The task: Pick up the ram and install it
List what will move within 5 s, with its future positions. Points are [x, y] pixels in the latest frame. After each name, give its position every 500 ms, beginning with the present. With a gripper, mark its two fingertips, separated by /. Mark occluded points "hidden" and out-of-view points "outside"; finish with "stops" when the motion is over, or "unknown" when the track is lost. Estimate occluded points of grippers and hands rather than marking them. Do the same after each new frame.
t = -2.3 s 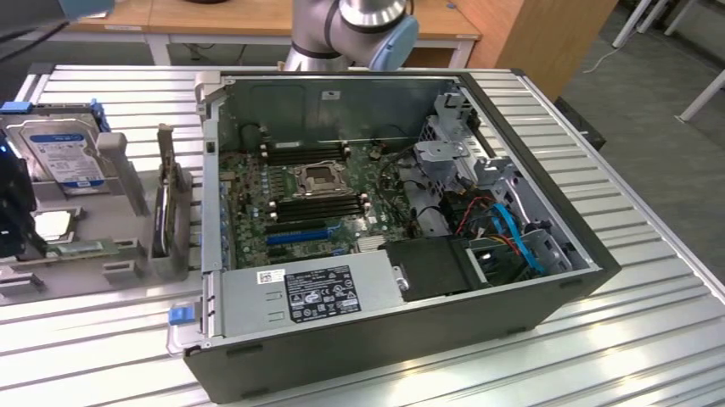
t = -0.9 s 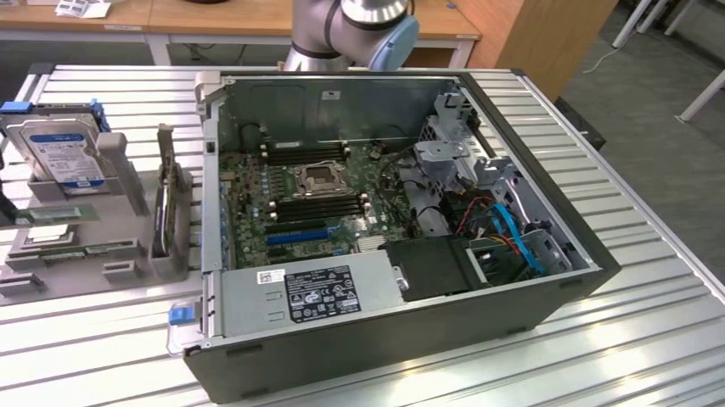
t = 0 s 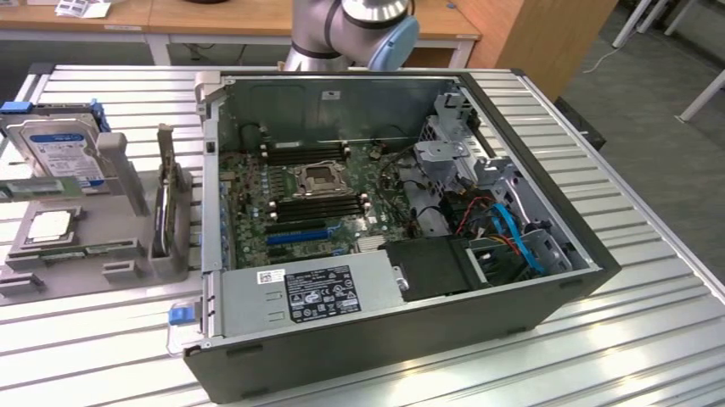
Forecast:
green RAM stick: [11, 190] [6, 172] [2, 160] [2, 156] [14, 154] [42, 152] [69, 151] [95, 150] [121, 149] [147, 148] [172, 147]
black robot gripper: [1, 197]/[2, 190] outside outside outside [0, 157]/[1, 150] [24, 156]/[26, 150] [51, 155]/[54, 148] [80, 154]/[83, 147] [107, 152]/[109, 146] [133, 151]/[135, 144] [160, 150]/[161, 143]

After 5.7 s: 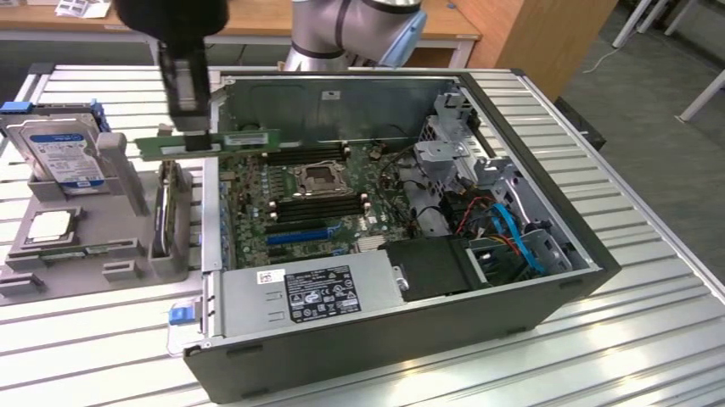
green RAM stick: [208, 145] [231, 143] [253, 142] [273, 142] [288, 141] [301, 140] [313, 139] [325, 139] [335, 138] stops
black robot gripper: [197, 148]/[198, 141] [221, 146]/[222, 140] [243, 146]/[244, 139] [265, 145]/[266, 138] [282, 144]/[282, 138] [294, 144]/[294, 137] [307, 143]/[306, 137] [320, 143]/[319, 136] [330, 142]/[328, 136] stops

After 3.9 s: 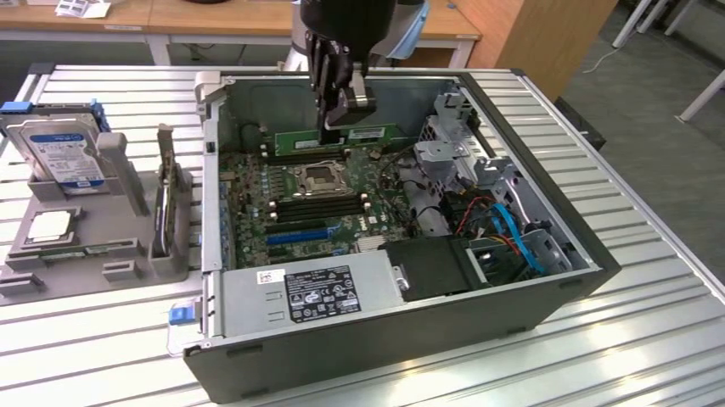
green RAM stick: [335, 138] [335, 138] [334, 136] [333, 135] [333, 138] [333, 141] [333, 144] [333, 147] [332, 150] [330, 153] [328, 156]
black robot gripper: [330, 142]/[328, 136] [330, 142]/[328, 136] [329, 140]/[328, 133] [328, 139]/[327, 132] [327, 141]/[326, 134] [327, 144]/[326, 137] [327, 148]/[326, 141] [327, 152]/[326, 145] [326, 155]/[325, 148] [324, 158]/[323, 151] [321, 161]/[321, 154]

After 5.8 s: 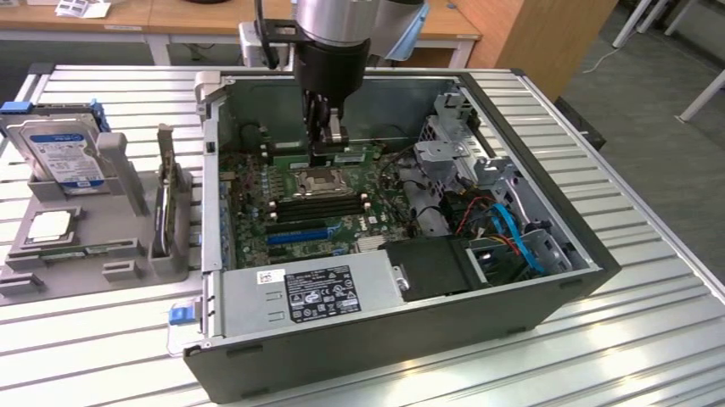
green RAM stick: [324, 161] [323, 165] [324, 170] [325, 175] [325, 179] [324, 183] [323, 185] [319, 185] stops
black robot gripper: [317, 165]/[317, 158] [317, 170]/[317, 163] [319, 174]/[319, 168] [321, 178]/[321, 172] [321, 182]/[321, 177] [321, 186]/[321, 181] [319, 189]/[319, 183] [316, 188]/[316, 182] stops

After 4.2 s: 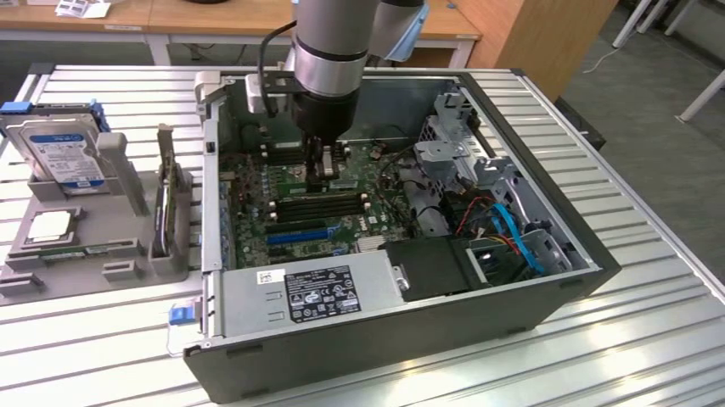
green RAM stick: [317, 187] [317, 187] [317, 190] [317, 193] [317, 196] stops
black robot gripper: [314, 190]/[314, 184] [314, 191]/[314, 185] [314, 194]/[314, 188] [314, 197]/[314, 191] [314, 200]/[314, 194] stops

